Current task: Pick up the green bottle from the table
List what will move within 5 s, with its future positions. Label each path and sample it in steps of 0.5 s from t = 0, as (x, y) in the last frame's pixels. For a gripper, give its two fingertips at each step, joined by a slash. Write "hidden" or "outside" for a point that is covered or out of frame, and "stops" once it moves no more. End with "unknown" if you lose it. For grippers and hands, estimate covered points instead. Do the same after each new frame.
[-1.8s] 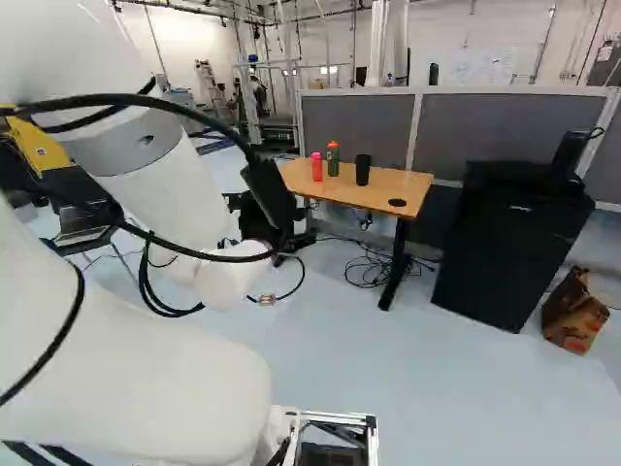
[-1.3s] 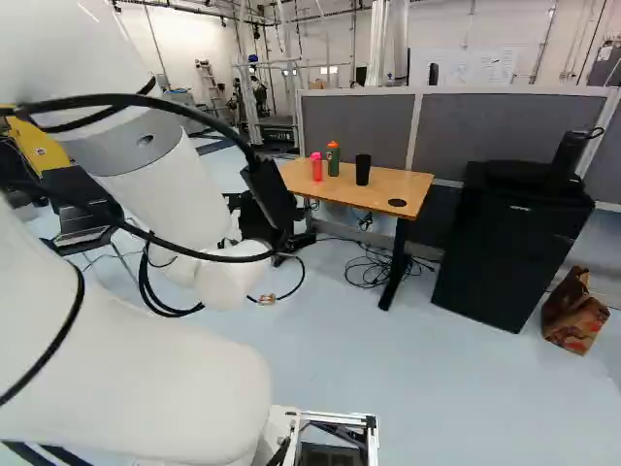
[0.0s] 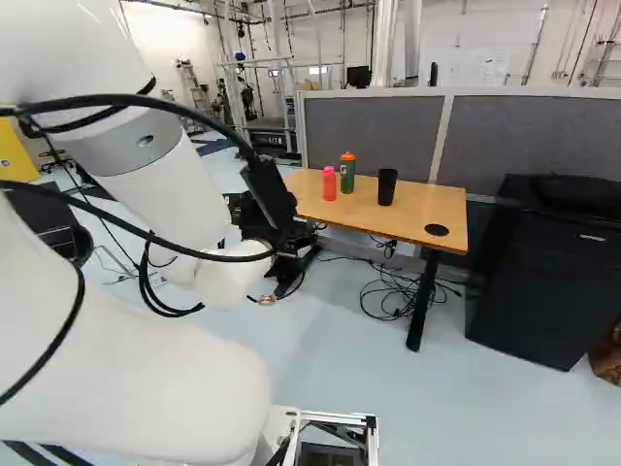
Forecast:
green bottle with orange cap: (347, 173) (333, 182) (319, 191) stops
robot gripper: (273, 233)/(313, 237) (273, 233)/(313, 237) (273, 233)/(313, 237) (274, 223)/(311, 227) (278, 207)/(311, 210) (282, 192)/(313, 194) (288, 177)/(315, 179) (296, 172)/(321, 175) (304, 172)/(328, 175) stops

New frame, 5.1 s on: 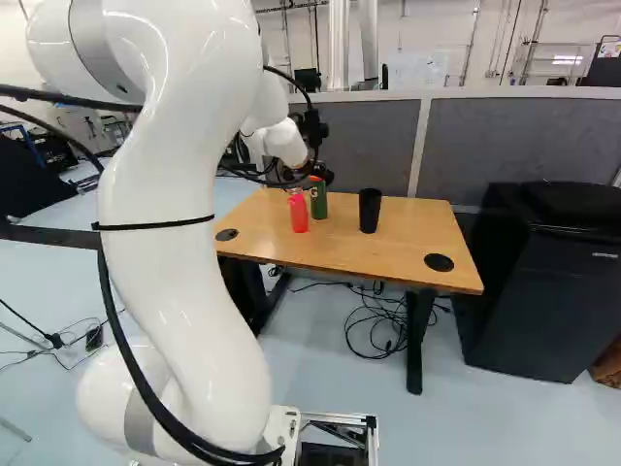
green bottle with orange cap: (318, 195) (318, 195) (318, 195) (318, 195) (318, 195) (317, 190) (318, 182) (319, 174) (320, 168) (318, 165) (311, 172)
robot gripper: (308, 176)/(332, 179) (310, 175)/(334, 178) (311, 180)/(336, 183) (310, 185)/(335, 188) (311, 185)/(328, 187) (310, 181)/(327, 183) (311, 172)/(328, 174) (311, 163)/(330, 165) (312, 156)/(331, 158) (310, 151)/(331, 154) (303, 157)/(325, 160)

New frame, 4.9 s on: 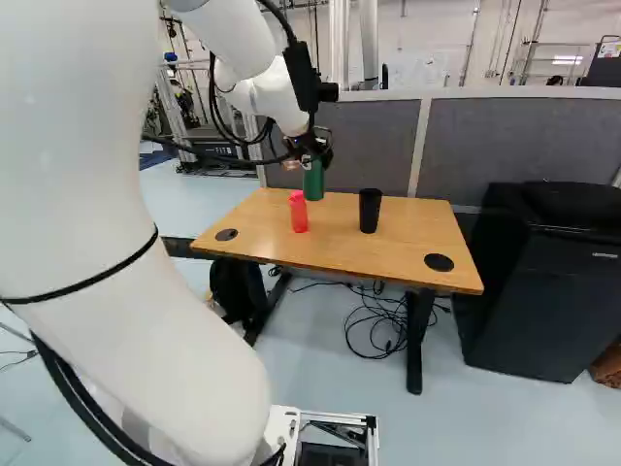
green bottle with orange cap: (312, 172) (308, 173) (304, 176) (303, 181) (303, 186) (302, 195) (299, 208) (294, 222) (289, 232) (287, 238) (285, 244)
robot gripper: (304, 157)/(326, 160) (298, 157)/(322, 160) (294, 161)/(319, 164) (292, 166)/(317, 169) (292, 173)/(317, 176) (292, 183)/(317, 185) (288, 198)/(314, 201) (283, 213)/(310, 216) (279, 224)/(306, 227) (277, 229)/(304, 232) (275, 235)/(302, 238)

